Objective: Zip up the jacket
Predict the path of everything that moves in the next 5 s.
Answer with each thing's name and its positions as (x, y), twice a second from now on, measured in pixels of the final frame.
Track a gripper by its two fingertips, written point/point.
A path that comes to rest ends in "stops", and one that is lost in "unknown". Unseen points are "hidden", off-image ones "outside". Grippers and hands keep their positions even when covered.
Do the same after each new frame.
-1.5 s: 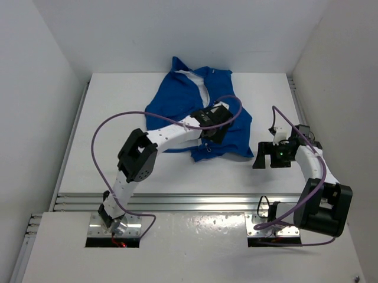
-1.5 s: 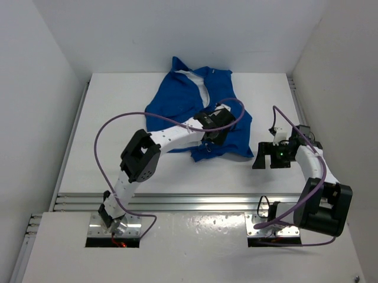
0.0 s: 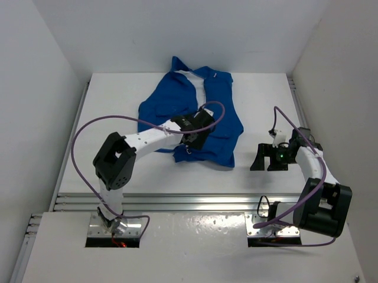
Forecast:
robot's left gripper: (182, 138)/(195, 145) (175, 138)/(185, 142) (178, 140)/(178, 140) (186, 145)/(186, 145) (203, 119)/(203, 119) (211, 131)/(211, 131) (212, 131)/(212, 131) (213, 129)/(213, 129) (213, 129)/(213, 129) (214, 132)/(214, 132) (215, 132)/(215, 132)
robot's right gripper: (251, 169)/(266, 169) (251, 168)/(266, 169) (250, 167)/(266, 168) (245, 150)/(255, 150) (228, 135)/(231, 137) (217, 121)/(215, 128) (214, 137)/(213, 142) (215, 134)/(214, 138) (214, 128)/(214, 131) (217, 140)/(216, 141) (215, 147)/(217, 152)

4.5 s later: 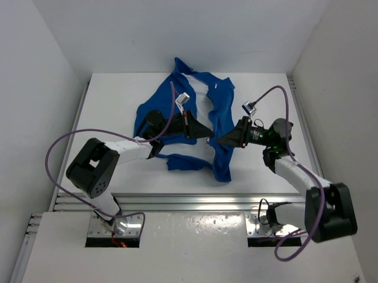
robot's left gripper: (214, 132)/(214, 132) (215, 132)/(215, 132) (216, 132)/(216, 132) (216, 132)/(216, 132) (218, 132)/(218, 132) (217, 131)/(219, 131) (183, 121)/(189, 123) (184, 134)/(190, 136) (178, 137)/(188, 140) (183, 137)/(184, 137) (180, 130)/(180, 131)
robot's right gripper: (216, 140)/(215, 140) (215, 147)/(217, 152) (213, 140)/(214, 147) (213, 140)/(213, 144) (213, 140)/(213, 142) (215, 141)/(215, 141) (218, 159)/(218, 159) (220, 170)/(220, 170) (220, 167)/(220, 167) (226, 163)/(227, 163) (238, 155)/(238, 155)

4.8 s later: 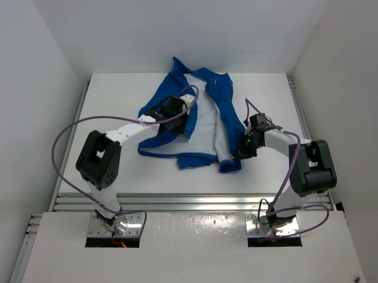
robot's left gripper: (184, 129)/(185, 130) (164, 143)/(165, 144) (156, 151)/(158, 153) (160, 150)/(169, 157) (157, 155)/(166, 161) (163, 154)/(168, 158) (164, 154)/(170, 158) (167, 154)/(167, 154) (177, 141)/(178, 142) (180, 135)/(181, 135) (178, 130)/(179, 131)
robot's right gripper: (236, 158)/(236, 158) (237, 151)/(237, 151) (233, 150)/(233, 150) (230, 151)/(230, 151) (230, 151)/(230, 151) (230, 151)/(230, 151) (230, 151)/(230, 151) (229, 151)/(229, 151) (225, 147)/(225, 147) (223, 146)/(223, 146) (218, 142)/(218, 142)

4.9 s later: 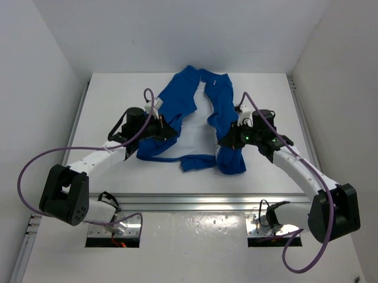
robot's left gripper: (177, 132)/(178, 133) (183, 121)/(183, 121) (189, 117)/(190, 117) (188, 122)/(189, 122) (188, 125)/(188, 124) stops
robot's right gripper: (220, 142)/(220, 142) (204, 139)/(204, 139) (196, 138)/(196, 138) (199, 137)/(199, 137) (201, 134)/(201, 134) (202, 133)/(202, 133) (201, 130)/(201, 130) stops

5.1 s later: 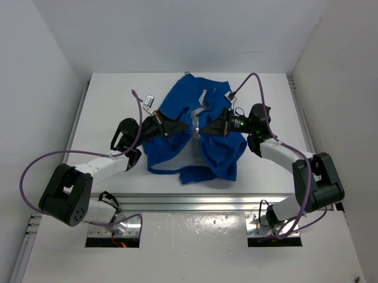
robot's left gripper: (189, 124)/(189, 124) (190, 124)/(190, 124) (191, 125)/(192, 125) (192, 131)/(192, 131) (192, 136)/(192, 136) (194, 137)/(194, 137) (198, 141)/(198, 142) (195, 137)/(197, 138) (195, 137)/(196, 137) (195, 139)/(195, 139) (197, 142)/(197, 142)

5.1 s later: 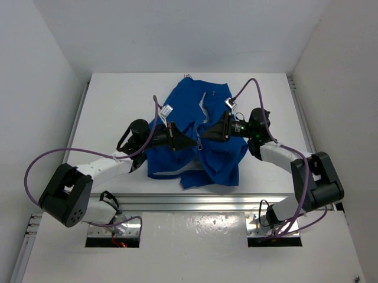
blue jacket: (197, 134) (198, 135) (197, 135) (197, 134) (197, 135) (197, 135) (197, 135) (198, 135) (200, 137) (201, 141) (200, 144)
robot's left gripper: (197, 143)/(197, 143) (196, 139)/(196, 139) (196, 137)/(196, 137) (196, 135)/(196, 135) (196, 135)/(196, 135) (196, 135)/(196, 135) (197, 139)/(197, 139) (198, 141)/(198, 141) (202, 157)/(203, 158) (199, 160)/(200, 160) (199, 162)/(200, 162)
robot's right gripper: (201, 134)/(202, 136) (212, 138)/(212, 139) (201, 162)/(202, 163) (197, 143)/(199, 144) (197, 139)/(198, 139) (197, 137)/(197, 137) (198, 135)/(198, 135) (199, 132)/(199, 132) (202, 120)/(202, 120) (215, 138)/(216, 138) (209, 154)/(208, 156)

